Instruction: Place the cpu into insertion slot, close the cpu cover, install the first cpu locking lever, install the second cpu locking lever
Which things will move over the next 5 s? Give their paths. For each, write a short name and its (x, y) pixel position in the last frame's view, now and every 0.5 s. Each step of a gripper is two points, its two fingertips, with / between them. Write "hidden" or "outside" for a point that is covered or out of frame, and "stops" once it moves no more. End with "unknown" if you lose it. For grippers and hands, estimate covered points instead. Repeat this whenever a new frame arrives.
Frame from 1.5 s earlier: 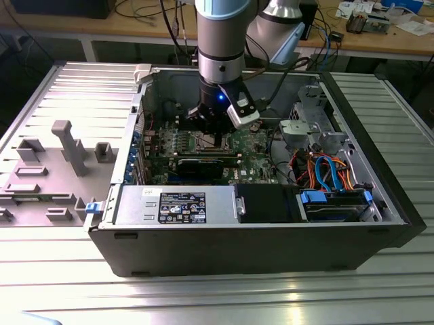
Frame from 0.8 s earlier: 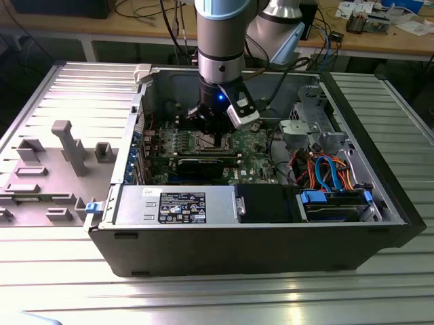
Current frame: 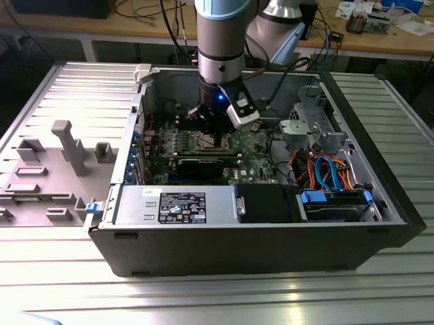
gripper: (217, 143)/(217, 143) (216, 144)/(215, 144) (215, 144)/(215, 144) (213, 144)/(213, 144) (210, 144)/(210, 143) (207, 144)/(207, 144) (205, 145)/(205, 145) (202, 146)/(202, 146) stops

